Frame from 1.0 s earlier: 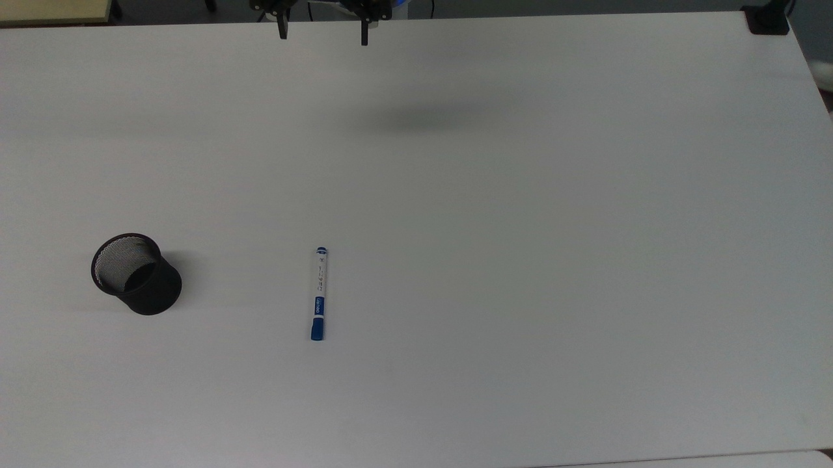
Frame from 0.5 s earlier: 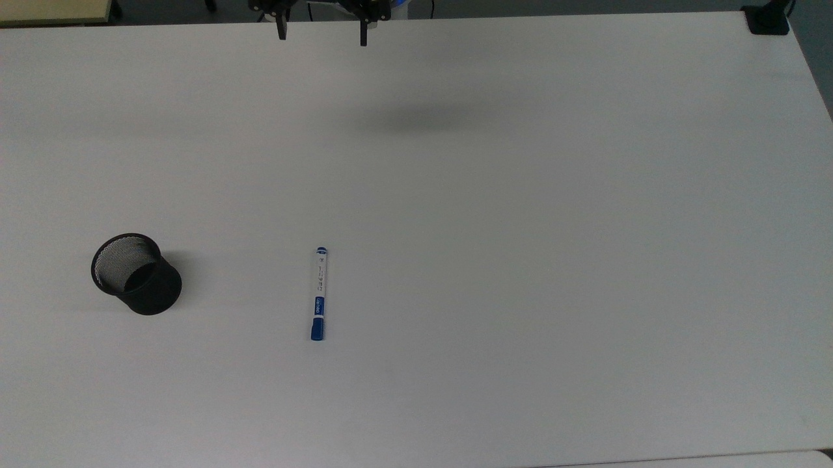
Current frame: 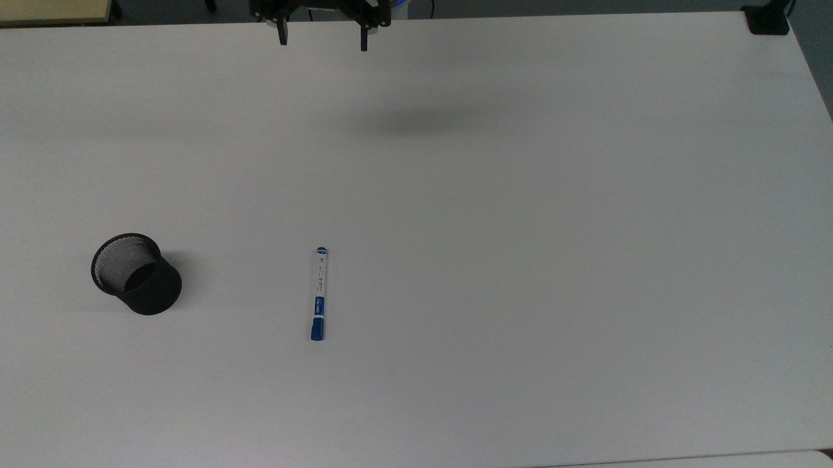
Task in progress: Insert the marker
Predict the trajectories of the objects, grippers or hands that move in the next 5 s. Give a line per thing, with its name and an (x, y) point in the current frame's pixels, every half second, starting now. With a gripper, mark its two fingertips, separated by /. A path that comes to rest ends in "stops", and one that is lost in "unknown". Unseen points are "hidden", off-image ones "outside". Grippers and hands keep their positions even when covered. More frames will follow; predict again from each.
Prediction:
blue and white marker: (319, 294) (319, 294) (319, 294) (319, 294) (319, 294) (319, 294) (319, 294) (319, 294) (317, 294) (299, 294) (240, 290)
gripper: (288, 42)/(360, 47) (285, 100)/(357, 105) (277, 171)/(345, 176) (276, 216)/(342, 222) (288, 247)/(350, 253) (288, 284)/(347, 289) (293, 312)/(336, 316) (307, 321)/(329, 322) (311, 322)/(323, 323) (302, 326)/(313, 327) (234, 320)/(247, 323)

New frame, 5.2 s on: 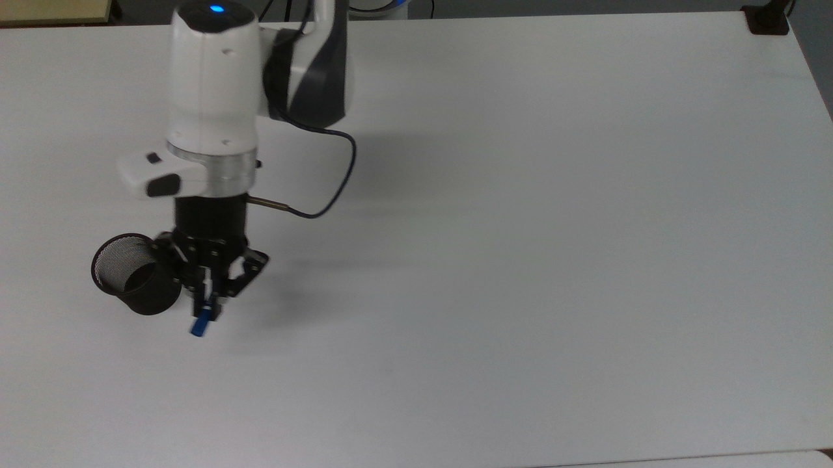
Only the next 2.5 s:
blue and white marker: (217, 289) (111, 274) (98, 282) (110, 285) (124, 279) (125, 279)
gripper: (200, 313)/(213, 315) (88, 298)/(101, 303) (71, 304)/(83, 309) (72, 306)/(91, 314) (106, 302)/(172, 323) (255, 259)/(328, 271)

